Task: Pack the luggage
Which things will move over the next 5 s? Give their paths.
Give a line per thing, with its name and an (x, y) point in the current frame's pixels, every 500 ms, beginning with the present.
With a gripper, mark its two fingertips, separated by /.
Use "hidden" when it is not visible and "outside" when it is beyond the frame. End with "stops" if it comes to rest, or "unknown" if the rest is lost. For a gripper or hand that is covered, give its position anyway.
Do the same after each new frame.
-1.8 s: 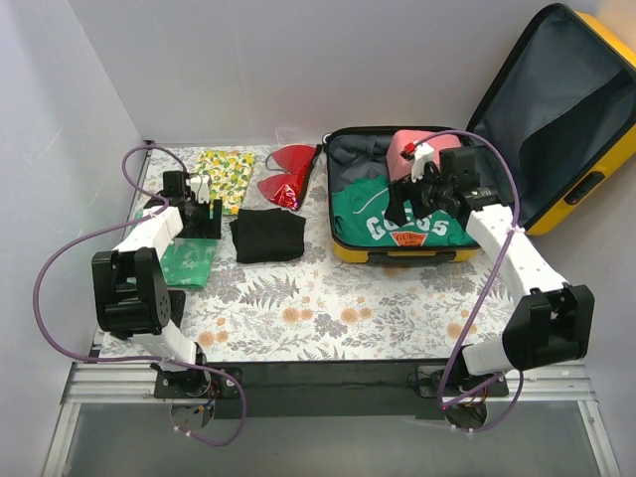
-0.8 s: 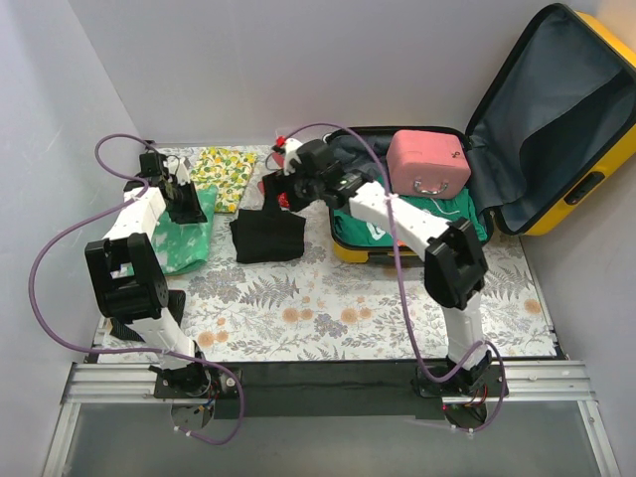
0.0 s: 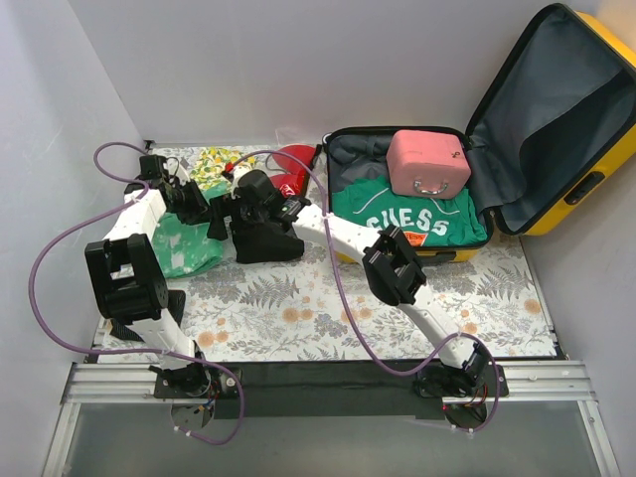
green tie-dye garment: (187, 233) (195, 232) (198, 232) (200, 232) (200, 232) (201, 232) (202, 231) (213, 176) (325, 165) (400, 183) (418, 199)
robot's left gripper: (215, 218)/(218, 216) (215, 213)/(225, 204) (156, 236)/(169, 218) (159, 257)/(173, 240) (155, 253)/(171, 237) (156, 249)/(171, 235) (171, 245)/(173, 242) (169, 190)/(172, 188) (299, 156)/(302, 156) (371, 203)/(375, 203) (385, 211)/(389, 212)
robot's right gripper: (209, 235)/(233, 225) (220, 234)/(223, 233) (226, 233)/(228, 232) (226, 233)/(228, 232) (226, 233)/(228, 232) (226, 233)/(228, 232) (226, 234)/(228, 233) (238, 191)/(240, 189) (376, 162)/(379, 161) (447, 209)/(449, 208) (460, 215)/(462, 214)

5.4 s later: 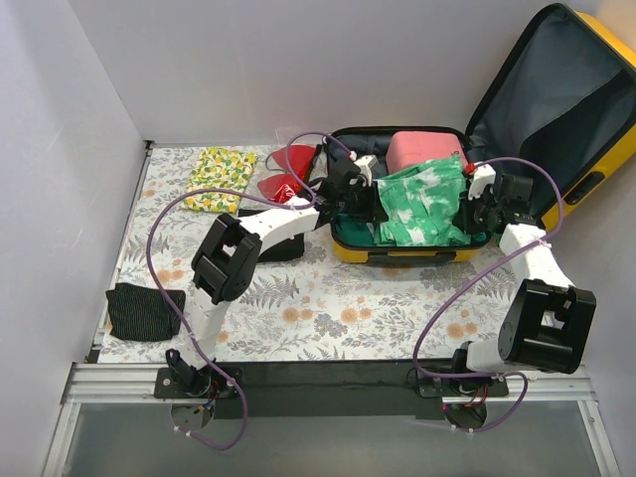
folded black garment: (268, 236) (268, 236) (268, 236) (268, 236) (268, 236) (268, 236) (268, 236) (268, 236) (268, 236) (258, 240) (247, 245)
robot's left gripper: (384, 218)/(387, 218) (384, 220)/(388, 221) (382, 223)/(392, 225) (379, 221)/(399, 228) (316, 177)/(337, 179) (295, 182)/(317, 182) (252, 191)/(274, 189) (218, 223)/(238, 214) (221, 248)/(240, 233) (242, 242)/(249, 236) (222, 251)/(225, 249)
robot's right gripper: (457, 220)/(460, 220) (458, 223)/(461, 221) (462, 221)/(485, 210) (465, 167)/(474, 163) (451, 196)/(456, 194) (441, 207)/(460, 199) (447, 205)/(468, 191) (439, 232)/(458, 223) (418, 186)/(444, 170) (337, 204)/(359, 189) (269, 231)/(289, 215)

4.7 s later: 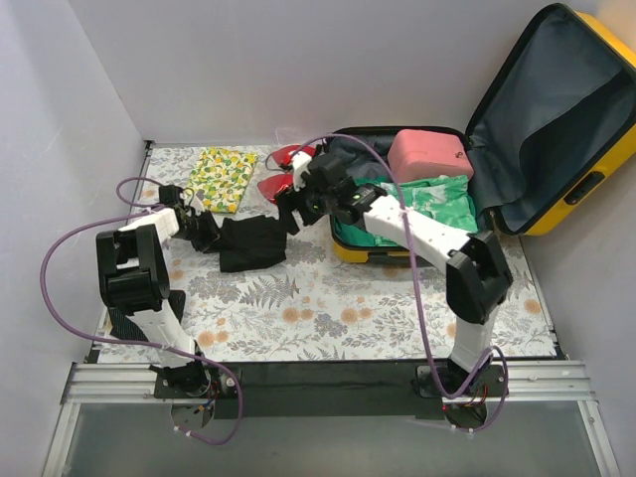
folded black garment: (251, 243) (244, 246) (245, 239) (250, 220) (323, 128) (360, 153) (362, 161) (361, 165) stops
robot's left gripper: (227, 249)/(231, 246) (220, 253)/(223, 250) (221, 253)/(224, 251) (229, 224)/(232, 222) (301, 129)/(305, 129) (353, 157)/(357, 157) (344, 155)/(359, 156) (313, 139)/(333, 137) (246, 175)/(266, 169) (166, 239)/(192, 237) (159, 315)/(180, 319)
robot's right gripper: (279, 225)/(299, 209) (258, 255)/(280, 242) (255, 260)/(266, 255) (263, 237)/(264, 236) (340, 133)/(341, 132) (387, 150)/(388, 149) (375, 167)/(386, 162) (375, 159)/(394, 151) (358, 169)/(369, 161) (358, 181)/(380, 166) (357, 157)/(383, 139)

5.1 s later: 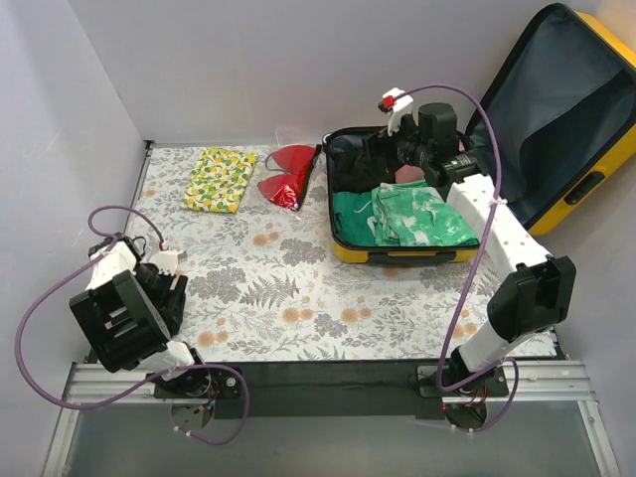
dark pinstriped garment: (145, 312) (204, 281) (216, 267) (217, 266) (219, 265) (226, 261) (259, 178) (340, 132) (359, 153) stops
robot's left gripper: (162, 317)/(181, 321) (226, 270)/(240, 268) (220, 237)/(237, 228) (198, 287)/(213, 267) (198, 295)/(212, 273) (215, 280)/(217, 278) (245, 191)/(246, 190) (330, 137)/(332, 137) (346, 160)/(351, 160) (281, 151)/(294, 146) (220, 188)/(236, 183)
robot's right gripper: (357, 162)/(383, 144) (357, 184)/(382, 170) (299, 222)/(318, 205) (251, 259)/(267, 240) (244, 263)/(258, 246) (243, 259)/(243, 259) (283, 171)/(283, 171) (366, 115)/(366, 115) (380, 151)/(380, 151) (367, 166)/(392, 152) (359, 150)/(386, 134)

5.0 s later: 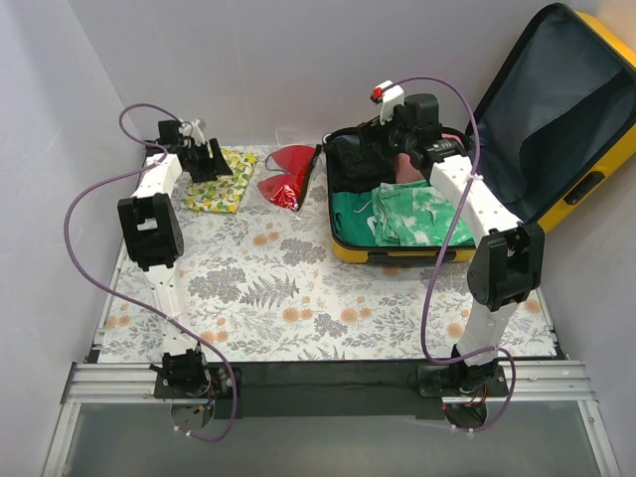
lemon-print garment: (220, 180) (216, 208) (202, 264) (204, 266) (210, 266) (241, 261) (241, 260) (242, 260) (251, 238) (264, 191) (333, 162)
robot's left gripper: (217, 178)/(232, 173) (211, 224)/(226, 229) (185, 255)/(196, 267) (162, 281)/(177, 270) (172, 290)/(189, 279) (199, 271)/(216, 263) (191, 272)/(212, 260) (206, 282)/(221, 266) (223, 270)/(225, 269) (238, 196)/(241, 195) (334, 178)/(336, 178)
robot's right gripper: (361, 150)/(387, 134) (348, 157)/(373, 138) (289, 218)/(306, 196) (244, 246)/(258, 232) (258, 256)/(258, 256) (287, 256)/(300, 246) (278, 253)/(295, 243) (264, 259)/(279, 251) (265, 258)/(265, 258) (281, 194)/(281, 194) (380, 171)/(380, 171)

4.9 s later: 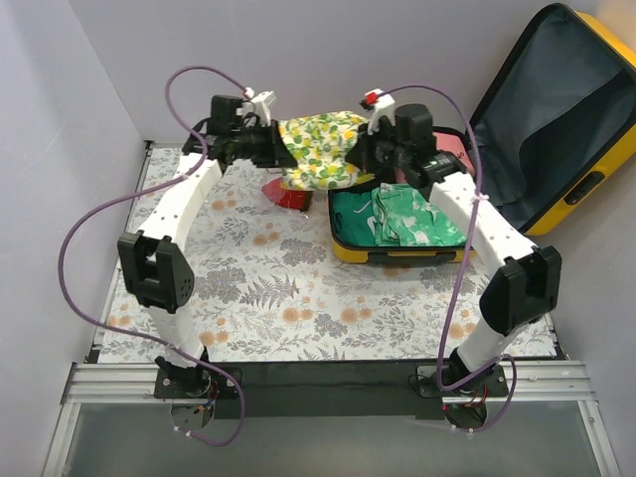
lemon-print garment: (323, 151) (361, 194) (378, 211) stops
red bikini in clear pouch: (289, 175) (289, 175) (289, 175) (291, 173) (293, 171) (300, 165) (374, 191) (409, 205) stops
robot's left gripper: (295, 163)/(297, 163) (351, 210)/(353, 210) (338, 206)/(353, 207) (284, 168)/(304, 167) (289, 187)/(291, 187) (284, 162)/(286, 162) (354, 159)/(355, 161) (378, 190)/(378, 192) (384, 202)/(385, 206) (370, 193)/(379, 210) (330, 169)/(345, 184)
robot's right gripper: (346, 157)/(346, 157) (398, 205)/(398, 205) (395, 218)/(409, 213) (411, 192)/(436, 185) (414, 188)/(441, 180) (425, 182)/(453, 174) (475, 143)/(513, 134) (462, 170)/(495, 157) (432, 229)/(456, 219) (438, 236)/(462, 227) (480, 150)/(520, 132)

